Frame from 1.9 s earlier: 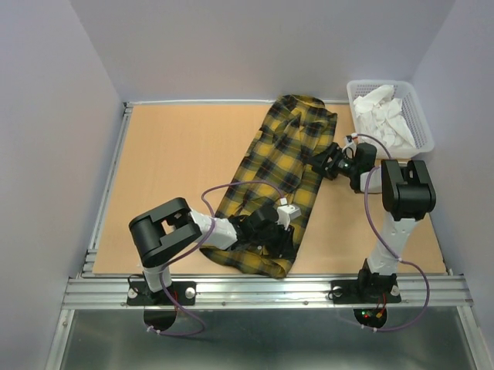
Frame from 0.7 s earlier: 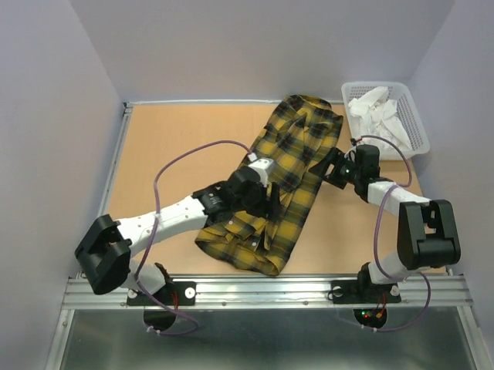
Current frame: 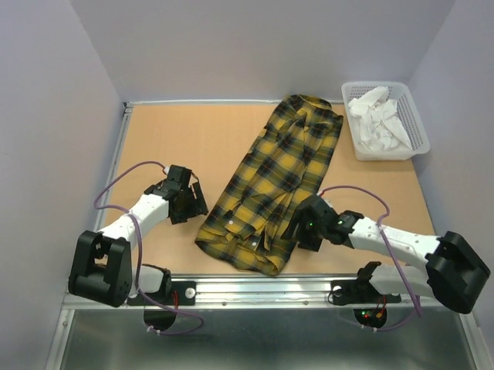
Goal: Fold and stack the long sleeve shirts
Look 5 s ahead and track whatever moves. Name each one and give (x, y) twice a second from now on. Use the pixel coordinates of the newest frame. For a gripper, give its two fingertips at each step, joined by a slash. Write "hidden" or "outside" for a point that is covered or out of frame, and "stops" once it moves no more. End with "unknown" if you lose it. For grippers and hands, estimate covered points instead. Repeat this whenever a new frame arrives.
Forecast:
yellow plaid long sleeve shirt: (275, 187) (273, 187) (273, 187) (273, 184) (283, 164) (290, 153) (295, 151) (294, 154) stops
robot's left gripper: (187, 220)/(206, 213) (194, 224)/(209, 219) (207, 223)/(207, 223) (205, 217)/(205, 217) (227, 168)/(227, 168) (241, 135)/(241, 135) (252, 151)/(253, 151) (245, 135)/(259, 125) (221, 124)/(239, 114) (223, 200)/(241, 191) (247, 198)/(260, 188)
robot's right gripper: (283, 236)/(298, 244) (269, 247)/(281, 254) (280, 254)/(280, 254) (279, 249)/(279, 249) (301, 206)/(301, 206) (322, 171)/(322, 171) (326, 174)/(326, 174) (329, 162)/(339, 171) (312, 146)/(330, 153) (304, 179)/(323, 180) (305, 178)/(324, 179)

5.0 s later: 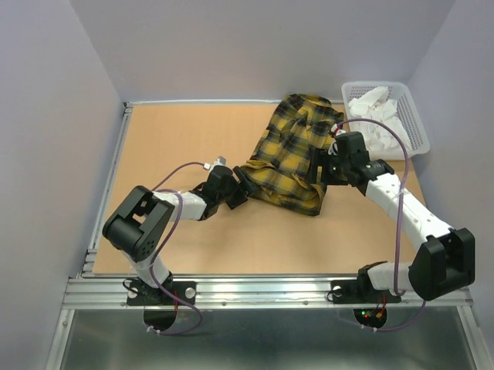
yellow plaid long sleeve shirt: (293, 156) (291, 159) (272, 170) (261, 173) stops
robot's left gripper: (247, 198)/(260, 188) (259, 195)/(260, 194) (225, 200)/(226, 200) (195, 203)/(215, 192) (195, 196)/(215, 184) (205, 185)/(221, 173) (216, 172)/(231, 161) (230, 156)/(244, 143) (223, 139)/(242, 127) (196, 179)/(218, 170) (193, 185)/(216, 177)
robot's right gripper: (305, 178)/(324, 179) (304, 181)/(323, 181) (269, 214)/(287, 204) (261, 225)/(278, 212) (249, 236)/(265, 216) (253, 224)/(270, 205) (271, 197)/(292, 184) (287, 182)/(310, 178) (276, 180)/(291, 177) (271, 187)/(281, 188) (268, 193)/(268, 193)

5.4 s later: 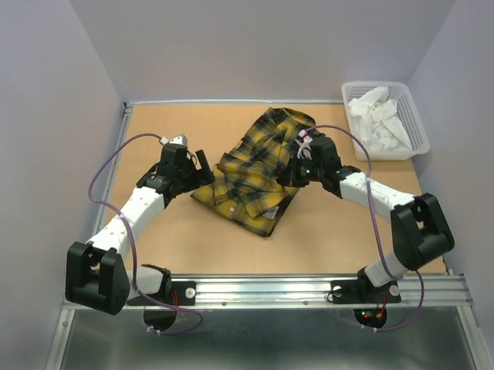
yellow plaid long sleeve shirt: (260, 170) (269, 168) (273, 168) stops
robot's left gripper: (191, 185)/(214, 178) (190, 192)/(212, 183) (194, 196)/(215, 188) (202, 190)/(222, 182) (201, 185)/(221, 178) (207, 185)/(226, 177) (200, 182)/(222, 175) (190, 179)/(213, 175) stops
robot's right gripper: (275, 182)/(275, 182) (299, 192)/(305, 195) (308, 185)/(316, 186) (305, 188)/(311, 189) (311, 188)/(311, 188) (310, 166)/(319, 167) (305, 211)/(317, 211) (298, 213)/(309, 214) (288, 199)/(299, 200) (285, 180)/(296, 181) (300, 161)/(311, 164)

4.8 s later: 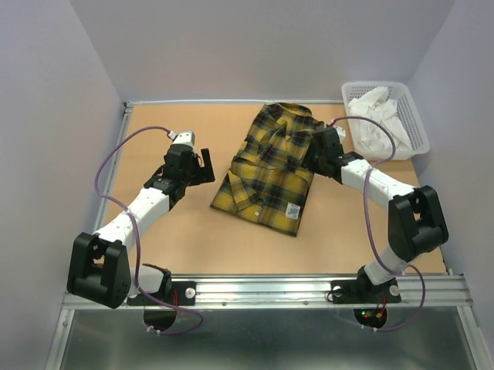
robot's left gripper: (188, 174)/(212, 172) (187, 178)/(210, 175) (176, 191)/(199, 186) (172, 192)/(194, 184) (172, 192)/(193, 184) (176, 189)/(197, 182) (197, 198)/(218, 190) (213, 199)/(224, 195) (220, 197)/(220, 197) stops
robot's right gripper: (304, 163)/(314, 167) (269, 177)/(280, 173) (232, 201)/(239, 192) (237, 205)/(241, 198) (245, 193)/(245, 193) (255, 160)/(255, 160) (232, 180)/(248, 164) (235, 187)/(250, 170) (251, 181)/(266, 165) (265, 162)/(282, 150) (249, 162)/(267, 150)

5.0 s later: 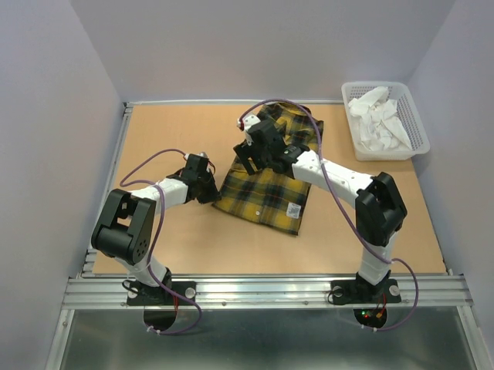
robot's left gripper: (220, 198)/(220, 198) (220, 198)/(220, 198) (220, 199)/(220, 199) (220, 199)/(220, 199) (218, 200)/(218, 200) (207, 185)/(224, 180) (243, 186)/(248, 186) (248, 195)/(250, 195) (248, 192)/(250, 192) (238, 193)/(240, 193) (232, 201)/(232, 201)
robot's right gripper: (249, 162)/(267, 150) (270, 170)/(288, 160) (247, 167)/(264, 153) (237, 175)/(252, 160) (259, 154)/(276, 143) (270, 137)/(291, 130) (277, 177)/(284, 175) (254, 188)/(256, 188) (263, 205)/(265, 206) (258, 211)/(260, 211) (265, 223)/(266, 224)

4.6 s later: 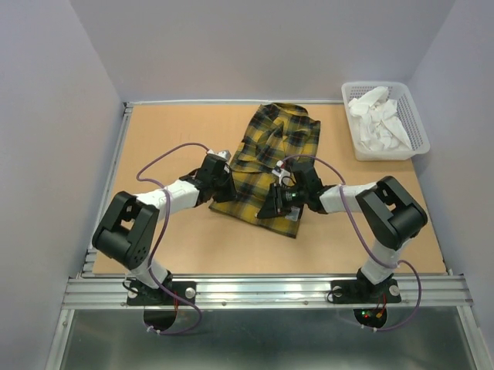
yellow plaid long sleeve shirt: (270, 170) (268, 169) (266, 167) (266, 167) (266, 167) (263, 167) (258, 168) (249, 170) (231, 178) (230, 178) (226, 176)
robot's left gripper: (237, 198)/(238, 197) (232, 201)/(232, 201) (226, 191)/(229, 190) (237, 165)/(240, 164) (230, 170)/(235, 168) (210, 179)/(228, 176) (216, 189)/(221, 187) (236, 220)/(237, 220) (227, 199)/(243, 192) (212, 187)/(224, 181) (209, 188)/(221, 181)
robot's right gripper: (257, 216)/(259, 216) (272, 222)/(274, 222) (285, 198)/(287, 199) (279, 176)/(281, 177) (302, 183)/(304, 185) (298, 178)/(310, 183) (292, 182)/(300, 185) (272, 161)/(273, 162) (263, 142)/(277, 142) (286, 179)/(293, 180) (281, 172)/(287, 172)

